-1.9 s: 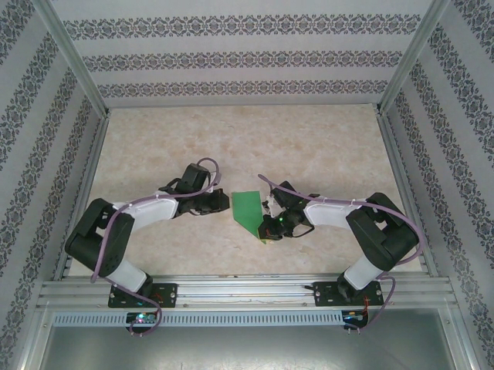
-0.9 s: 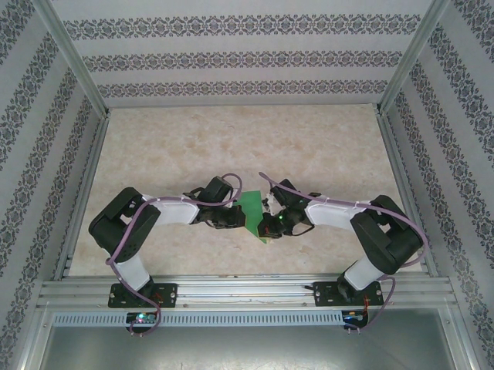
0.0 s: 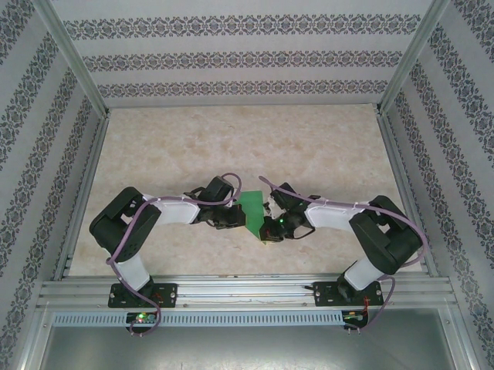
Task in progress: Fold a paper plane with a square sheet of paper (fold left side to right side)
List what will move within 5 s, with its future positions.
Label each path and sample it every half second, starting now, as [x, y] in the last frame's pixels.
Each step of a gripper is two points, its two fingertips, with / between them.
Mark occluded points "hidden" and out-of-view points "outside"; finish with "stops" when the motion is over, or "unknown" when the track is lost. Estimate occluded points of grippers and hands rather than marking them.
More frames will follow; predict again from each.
robot's left gripper: [244, 224]/[245, 223] [241, 214]/[249, 213] [217, 207]/[229, 205] [220, 211]/[231, 208] [230, 210]/[240, 207] [240, 205]/[246, 203] [241, 204]/[246, 202] [242, 202]/[247, 200] [243, 201]/[248, 199] [242, 201]/[247, 199] [229, 195]/[236, 191]
robot's right gripper: [261, 240]/[261, 240] [269, 220]/[277, 221] [257, 210]/[266, 209] [256, 213]/[260, 213] [259, 208]/[260, 208] [260, 209]/[264, 208] [258, 219]/[268, 215] [254, 231]/[263, 224] [252, 226]/[259, 221] [255, 224]/[259, 221] [258, 224]/[259, 223]

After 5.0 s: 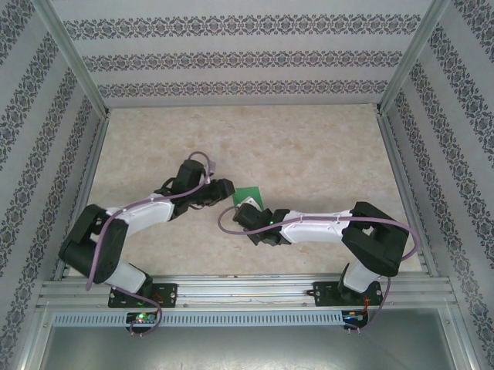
robot's left gripper: [228, 194]/[235, 190] [212, 193]/[218, 189] [228, 210]/[235, 207] [243, 209]/[251, 206] [247, 208]/[255, 204] stops
robot's right gripper: [258, 224]/[259, 223] [263, 224]/[264, 224] [263, 225]/[263, 225] [261, 224]/[261, 224] [262, 224]/[262, 224] [263, 224]/[263, 224] [262, 216]/[268, 217] [260, 213]/[264, 215] [263, 216]/[263, 216] stops

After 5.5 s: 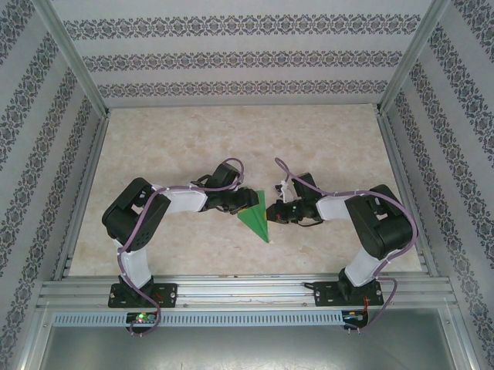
robot's left gripper: [248, 208]/[258, 204] [245, 205]/[256, 201] [258, 201]/[261, 200] [257, 207]/[260, 206] [254, 210]/[257, 209] stops
robot's right gripper: [264, 218]/[265, 218] [264, 218]/[265, 218] [264, 218]/[264, 218] [264, 218]/[264, 218] [264, 218]/[264, 218] [262, 212]/[267, 213] [262, 226]/[263, 226] [262, 234]/[262, 234] [262, 236]/[262, 236] [262, 237]/[262, 237] [264, 241]/[265, 242]

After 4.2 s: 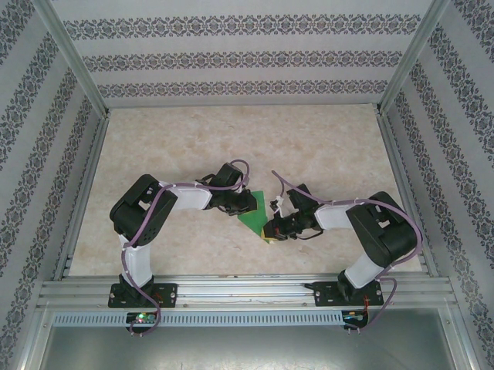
robot's left gripper: [254, 210]/[256, 209] [254, 210]/[256, 209] [253, 210]/[256, 209] [253, 210]/[256, 209] [254, 210]/[256, 209] [254, 209]/[257, 208] [253, 206]/[255, 205] [252, 203]/[255, 203] [243, 189]/[246, 188] [235, 181]/[237, 180] [250, 196]/[252, 195]
robot's right gripper: [262, 237]/[262, 237] [262, 238]/[262, 238] [266, 245]/[267, 245] [263, 227]/[263, 227] [261, 224]/[261, 224] [262, 227]/[262, 227] [262, 227]/[262, 227] [261, 226]/[261, 226] [260, 226]/[260, 226] [261, 225]/[261, 225] [264, 224]/[264, 224]

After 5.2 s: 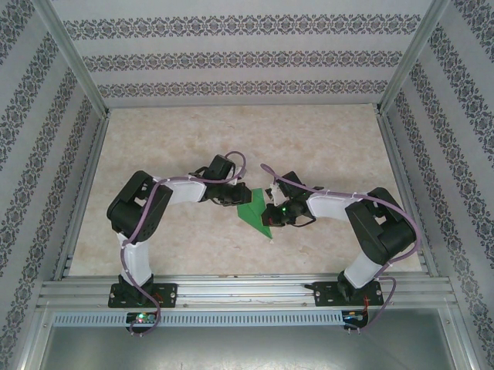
robot's right gripper: [264, 224]/[264, 224] [263, 222]/[264, 222] [256, 213]/[257, 213] [253, 211]/[253, 211] [253, 212]/[253, 212] [253, 214]/[253, 214] [256, 218]/[256, 218] [259, 223]/[259, 223] [262, 229]/[263, 229] [266, 235]/[266, 235] [272, 225]/[278, 226]

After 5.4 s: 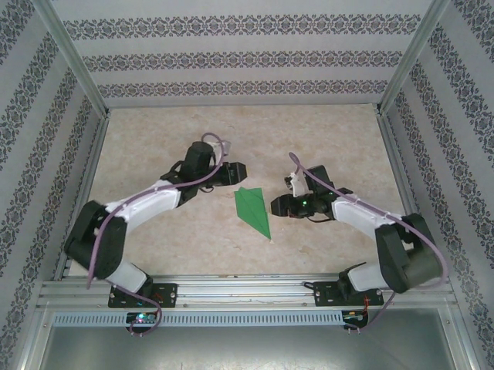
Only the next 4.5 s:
green folded paper: [252, 210] [252, 209] [252, 209] [259, 165] [249, 157] stops
robot's left gripper: [239, 173]/[248, 172] [212, 185]/[223, 183] [211, 182]/[221, 179] [218, 152]/[227, 154] [236, 148]/[240, 151] [242, 154]/[244, 155] stops
robot's right gripper: [270, 210]/[279, 211] [260, 208]/[267, 208] [260, 207]/[260, 207] [266, 168]/[266, 168] [261, 161]/[262, 161] [257, 164]/[257, 164] [257, 164]/[257, 163] [257, 164]/[259, 162] [270, 167]/[277, 165] [252, 177]/[257, 177]

